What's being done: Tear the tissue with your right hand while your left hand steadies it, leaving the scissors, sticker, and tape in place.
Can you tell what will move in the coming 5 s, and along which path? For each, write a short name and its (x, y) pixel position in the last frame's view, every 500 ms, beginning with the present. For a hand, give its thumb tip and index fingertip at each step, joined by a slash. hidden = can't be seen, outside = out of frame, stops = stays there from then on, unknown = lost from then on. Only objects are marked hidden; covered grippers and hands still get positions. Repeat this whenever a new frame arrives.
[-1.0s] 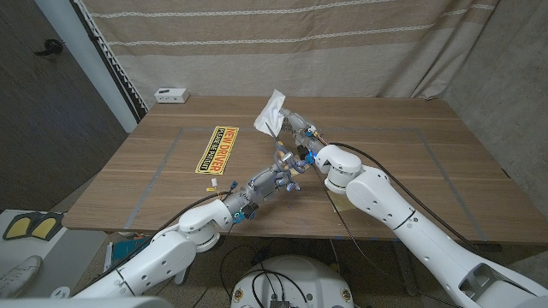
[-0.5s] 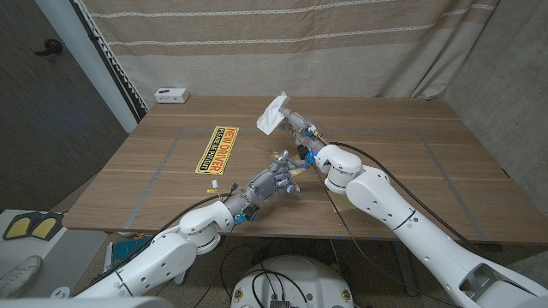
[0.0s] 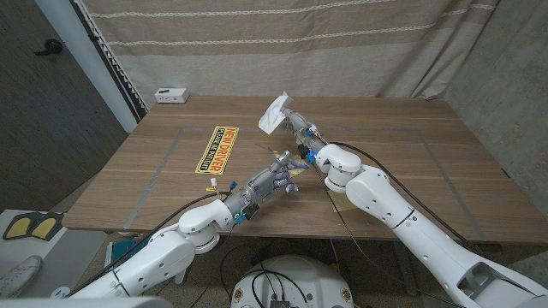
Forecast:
left robot hand: (287, 153)/(307, 167) (292, 156)/(303, 164) (295, 158)/(302, 163) (297, 160)/(303, 165) (298, 162)/(303, 167) (300, 163)/(304, 169) (300, 165)/(305, 170) stops

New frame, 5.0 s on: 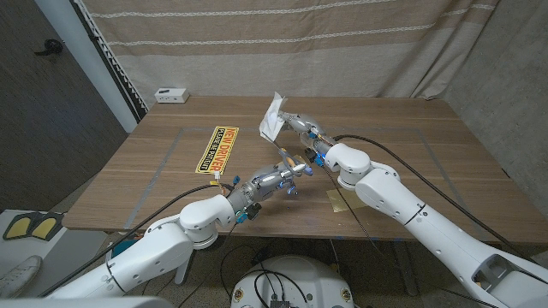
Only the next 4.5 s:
scissors with blue and orange handles: (282, 151) (282, 151) (280, 151) (283, 144) (286, 141) (286, 141) (284, 140) (280, 141) (273, 141) (265, 139)
left robot hand: (304, 165)/(310, 171) (303, 164)/(309, 170) (301, 162)/(308, 168) (301, 163)/(306, 166) (303, 163)/(305, 167) (303, 163)/(305, 167) (301, 162)/(302, 166) (297, 161)/(296, 166) (291, 161)/(289, 166) (285, 160)/(282, 167)

